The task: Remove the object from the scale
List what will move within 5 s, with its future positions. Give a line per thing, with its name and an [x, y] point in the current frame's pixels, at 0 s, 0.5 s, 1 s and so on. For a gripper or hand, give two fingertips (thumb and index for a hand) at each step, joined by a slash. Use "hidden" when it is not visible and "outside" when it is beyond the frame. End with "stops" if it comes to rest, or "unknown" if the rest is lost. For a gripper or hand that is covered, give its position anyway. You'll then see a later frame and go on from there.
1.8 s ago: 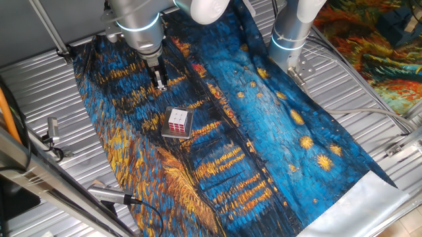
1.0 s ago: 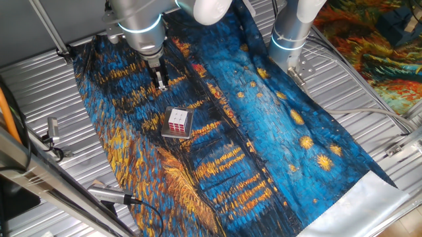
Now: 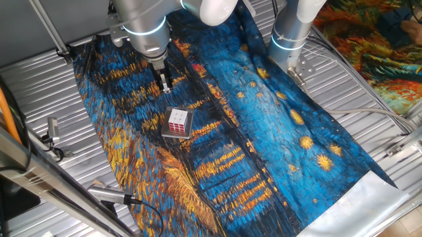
human hand: [409, 22]/[402, 26] [415, 18]/[410, 22] outside outside outside outside [396, 81]/[387, 92] outside outside outside outside
gripper: [168, 92]/[168, 92] [170, 101]/[170, 101] [168, 106]/[168, 106] [165, 109]/[165, 109] [163, 114]/[163, 114] [166, 116]/[166, 116] [167, 116]/[167, 116] [168, 116]/[168, 116] [168, 117]/[168, 116] [169, 121]/[167, 111] [170, 128]/[165, 105]

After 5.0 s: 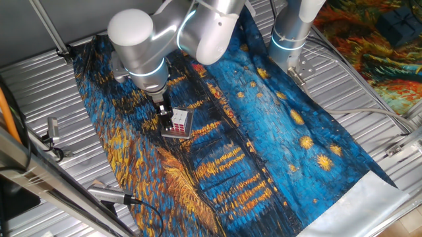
gripper: [170, 128]/[165, 105] [170, 133]/[165, 110] [170, 134]/[166, 111] [170, 132]/[166, 114] [170, 131]/[166, 112] [173, 127]/[169, 109] stops

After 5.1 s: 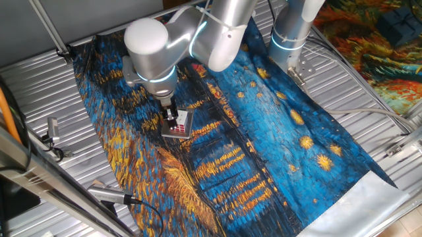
Rubik's cube: [178, 120] [178, 120] [178, 120] [179, 120] [179, 120] [179, 120] [180, 120] [180, 118] [180, 110] [178, 94] [176, 82]
gripper: [174, 128]/[170, 111] [174, 126]/[171, 112] [174, 127]/[171, 113] [174, 127]/[171, 113] [174, 127]/[171, 113] [174, 127]/[171, 113] [178, 127]/[175, 113] [179, 126]/[176, 113] [179, 117]/[176, 104] [175, 102]/[172, 90] [174, 87]/[170, 76]

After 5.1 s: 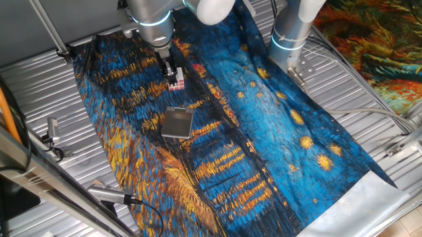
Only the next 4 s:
Rubik's cube: [175, 79] [174, 80] [173, 82] [173, 87] [171, 92] stops

